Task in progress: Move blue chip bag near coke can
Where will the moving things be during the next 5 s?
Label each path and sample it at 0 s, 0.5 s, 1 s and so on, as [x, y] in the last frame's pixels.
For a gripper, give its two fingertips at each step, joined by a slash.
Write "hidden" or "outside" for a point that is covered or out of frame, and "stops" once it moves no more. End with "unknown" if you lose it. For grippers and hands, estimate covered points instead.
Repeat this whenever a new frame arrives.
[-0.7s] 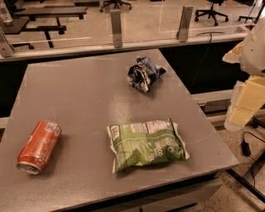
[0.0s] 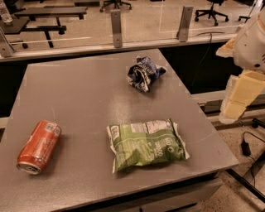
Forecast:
crumpled blue chip bag: [146, 74] [146, 74] [146, 74] [146, 74] [146, 74] [145, 75] [144, 77] [143, 80] [130, 83] [111, 88] [97, 102]
robot gripper with yellow fingers: [226, 121]/[217, 53] [206, 106]/[191, 45] [187, 99]/[164, 47] [170, 95]/[141, 53] [163, 93]/[132, 54] [158, 91]/[128, 58] [152, 87]/[130, 64] [145, 83]/[133, 71] [131, 82]/[121, 74] [113, 85]/[102, 78] [99, 99]/[88, 91]

